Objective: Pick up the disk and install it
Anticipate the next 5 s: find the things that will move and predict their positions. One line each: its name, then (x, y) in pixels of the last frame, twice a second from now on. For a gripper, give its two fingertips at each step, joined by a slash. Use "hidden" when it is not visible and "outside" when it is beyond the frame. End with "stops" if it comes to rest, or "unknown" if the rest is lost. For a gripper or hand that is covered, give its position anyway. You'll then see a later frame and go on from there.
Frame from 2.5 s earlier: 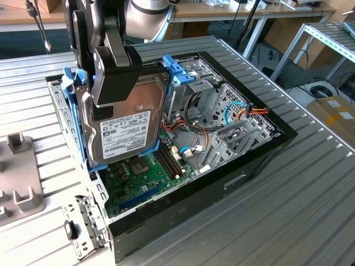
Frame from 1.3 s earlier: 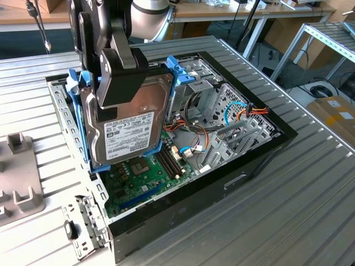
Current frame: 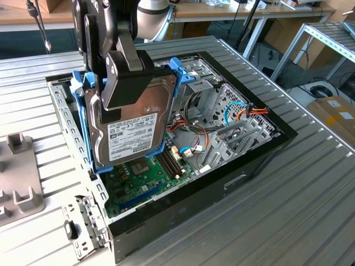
hard disk in blue caddy: (128, 117) (129, 118) (130, 118) (131, 119) (132, 120) (133, 120) (134, 121) (135, 121) stops
gripper: (111, 104)/(120, 121) (112, 105)/(121, 121) (113, 105)/(122, 122) (114, 106)/(123, 122) (116, 107)/(124, 123) (117, 107)/(125, 124) (118, 108)/(126, 124) (118, 108)/(127, 125) (119, 109)/(128, 125) stops

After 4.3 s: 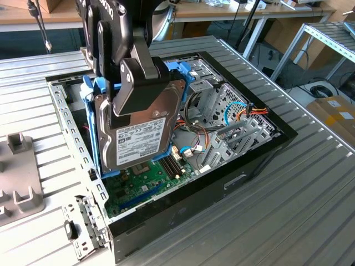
hard disk in blue caddy: (136, 122) (137, 122) (138, 122) (139, 122) (140, 122) (141, 122) (142, 122) (143, 122) (144, 122) stops
gripper: (120, 109)/(129, 125) (121, 109)/(130, 125) (122, 109)/(131, 125) (123, 109)/(132, 125) (124, 109)/(133, 125) (125, 109)/(134, 125) (126, 109)/(135, 125) (127, 109)/(137, 125) (129, 109)/(138, 125) stops

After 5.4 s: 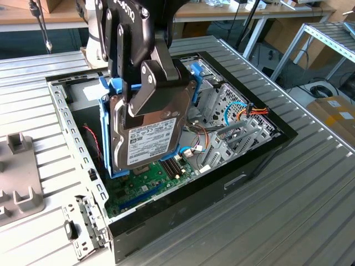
hard disk in blue caddy: (147, 122) (148, 122) (149, 122) (150, 122) (151, 122) (153, 122) (155, 122) (156, 121) (158, 121) stops
gripper: (132, 109)/(141, 125) (132, 109)/(142, 125) (133, 109)/(143, 125) (134, 109)/(144, 125) (136, 109)/(146, 125) (140, 108)/(150, 125) (141, 108)/(151, 124) (142, 108)/(152, 124) (143, 108)/(153, 124) (145, 108)/(155, 124) (146, 108)/(156, 124)

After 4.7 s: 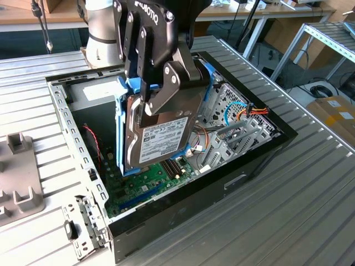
hard disk in blue caddy: (159, 121) (161, 120) (163, 120) (164, 120) (167, 119) (171, 118) (175, 116) (177, 116) (180, 115) (183, 114) (187, 112)
gripper: (145, 108)/(155, 124) (147, 108)/(157, 123) (149, 107)/(159, 123) (150, 107)/(161, 123) (153, 107)/(165, 122) (158, 106)/(169, 120) (161, 105)/(173, 119) (164, 104)/(176, 118) (167, 103)/(179, 117) (171, 102)/(182, 116) (174, 101)/(186, 115)

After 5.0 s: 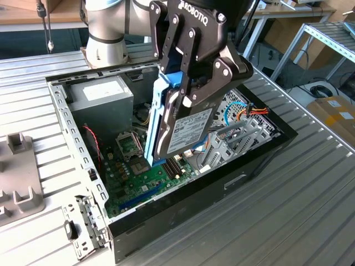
hard disk in blue caddy: (187, 112) (190, 111) (194, 110) (197, 109) (200, 108) (204, 107) (205, 107) (206, 106) (207, 106) (209, 105) (210, 105)
gripper: (174, 101)/(186, 115) (178, 100)/(190, 114) (182, 99)/(194, 112) (185, 98)/(197, 111) (189, 97)/(201, 110) (192, 96)/(204, 109) (194, 96)/(206, 109) (195, 96)/(206, 108) (196, 95)/(208, 108) stops

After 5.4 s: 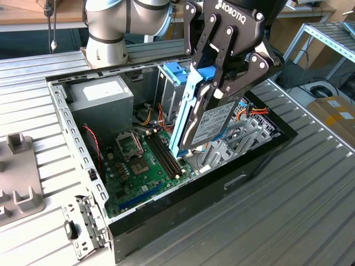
hard disk in blue caddy: (212, 104) (214, 104) (215, 103) (217, 103) (218, 102) (220, 102) (222, 101) (224, 101) (226, 100) (227, 99) (229, 99)
gripper: (201, 94)/(213, 106) (203, 93)/(215, 106) (205, 93)/(217, 105) (206, 92)/(218, 105) (207, 92)/(219, 104) (209, 92)/(221, 104) (211, 91)/(223, 103) (213, 91)/(225, 103) (215, 90)/(227, 102) (217, 89)/(229, 101) (218, 88)/(230, 100)

